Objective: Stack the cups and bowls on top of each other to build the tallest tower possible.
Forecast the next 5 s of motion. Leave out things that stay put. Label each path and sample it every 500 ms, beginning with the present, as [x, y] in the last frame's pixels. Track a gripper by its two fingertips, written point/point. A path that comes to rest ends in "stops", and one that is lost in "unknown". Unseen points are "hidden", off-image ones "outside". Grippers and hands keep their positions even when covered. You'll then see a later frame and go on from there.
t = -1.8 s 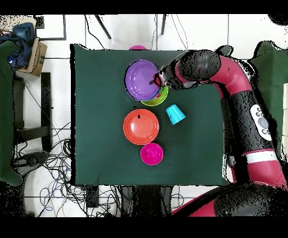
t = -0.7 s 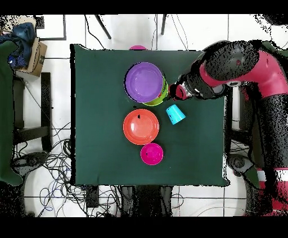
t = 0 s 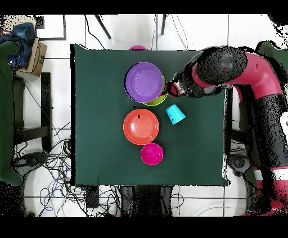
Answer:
light blue cup: [176, 115] [176, 115] [176, 115] [176, 115] [176, 115] [176, 115] [176, 115] [176, 115] [174, 113] [174, 112] [175, 109]
gripper: [167, 92]/[175, 87] [168, 90]/[176, 85] [168, 90]/[176, 86] [167, 93]/[175, 88] [165, 103]/[172, 98] [169, 121]/[175, 115] [177, 130]/[183, 124] [180, 130]/[186, 124] [174, 125]/[179, 120] [171, 125]/[176, 119] [174, 120]/[176, 118]

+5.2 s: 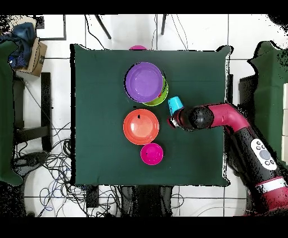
purple bowl: [144, 82] [141, 79] [129, 68] [106, 42] [116, 31] hidden hidden hidden hidden hidden hidden
blue bowl: hidden [141, 78] [132, 71] [125, 70] [125, 72] [123, 74] [115, 74] [109, 73] stops
green bowl: [152, 90] [150, 88] [144, 82] [144, 81] [152, 85] [155, 72] [154, 65] [155, 62] [159, 62] [167, 64] [170, 68]
red cup: [154, 91] [152, 90] [144, 83] [145, 82] [154, 85] [152, 68] [152, 60] [154, 56] [158, 57] [166, 59] [168, 64]
light blue cup: [176, 106] [174, 101] [170, 97] [168, 95] [174, 92] [187, 98] [192, 102] stops
gripper: [172, 117]/[172, 117] [164, 104]/[164, 104] [160, 93]/[160, 93] [162, 91]/[162, 91] [162, 90]/[162, 90] [160, 68]/[160, 68] [147, 57]/[147, 57] [161, 58]/[161, 58] [161, 58]/[161, 58] [172, 61]/[172, 61] [169, 69]/[169, 69]

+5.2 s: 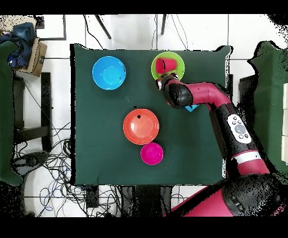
green bowl: [168, 68] [154, 78] [149, 81] [149, 81] [149, 81] [149, 81] [149, 81] [149, 81] [149, 81] [151, 82] [152, 82]
red cup: [166, 66] [154, 75] [151, 79] [150, 82] [150, 82] hidden [150, 83] [150, 82] [150, 82] [151, 83] [152, 83]
gripper: [161, 75]/[161, 75] [142, 84]/[142, 84] [138, 86]/[138, 86] [138, 95]/[138, 95] [140, 102]/[140, 102] [133, 91]/[133, 91] [113, 78]/[121, 74] [105, 73]/[113, 69] [118, 77]/[126, 73] [126, 78]/[134, 74] [127, 76]/[135, 72]

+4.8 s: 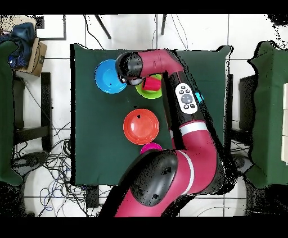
gripper: [127, 76]/[134, 73] [127, 75]/[135, 72] [125, 72]/[133, 70] [121, 72]/[129, 70] [119, 74]/[127, 72] [118, 74]/[126, 73] [117, 77]/[125, 76] [120, 78]/[122, 78] [120, 77]/[120, 77] [121, 76]/[121, 76] [127, 70]/[127, 70]

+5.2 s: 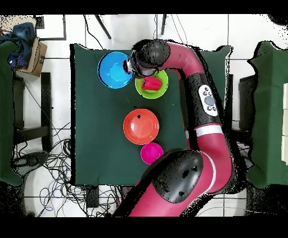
blue bowl: [116, 70] [125, 65] [132, 66] [132, 70] [132, 73] [133, 74] [137, 77] [144, 82] [150, 86] stops
gripper: [130, 68]/[130, 68] [140, 64]/[140, 64] [146, 65]/[146, 65] [146, 69]/[146, 69] [146, 71]/[146, 71] [147, 72]/[147, 72] [150, 75]/[150, 75] [158, 80]/[158, 80] [163, 82]/[163, 82] stops

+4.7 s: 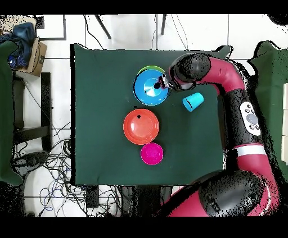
blue bowl: [151, 87] [149, 87] [143, 79] [142, 79] [150, 83] [162, 87] [162, 87] [161, 88] [160, 89] [156, 89] [155, 89]
gripper: [164, 83]/[164, 83] [162, 82]/[162, 82] [155, 74]/[155, 74] [155, 74]/[155, 74] [164, 80]/[164, 80] [172, 85]/[179, 83] [170, 86]/[178, 84] [169, 86]/[177, 84] [168, 85]/[176, 83] [171, 83]/[171, 83] [170, 82]/[172, 82]

